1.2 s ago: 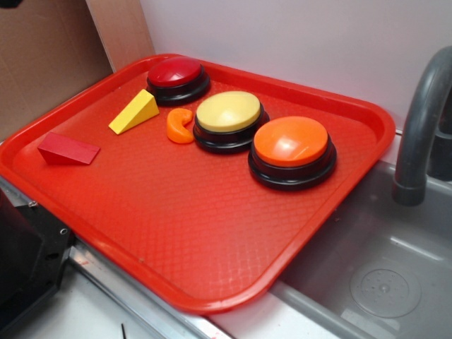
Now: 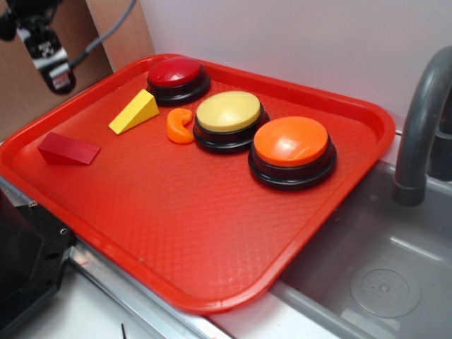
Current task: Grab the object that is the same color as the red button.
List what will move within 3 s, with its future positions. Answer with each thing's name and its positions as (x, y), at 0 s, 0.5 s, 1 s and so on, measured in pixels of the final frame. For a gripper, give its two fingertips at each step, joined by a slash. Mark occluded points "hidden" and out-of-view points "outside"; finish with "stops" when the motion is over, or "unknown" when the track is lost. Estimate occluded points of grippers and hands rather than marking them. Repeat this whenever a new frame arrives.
red wedge block: (66, 150) (66, 150) (67, 150) (69, 150) (71, 151) (69, 143) (51, 101)
robot's right gripper: (54, 62)/(70, 83) (49, 114)/(58, 140) (59, 129)/(56, 161) (60, 129)/(56, 162) (72, 128)/(58, 162) (73, 136)/(59, 162) (54, 110)/(50, 131)

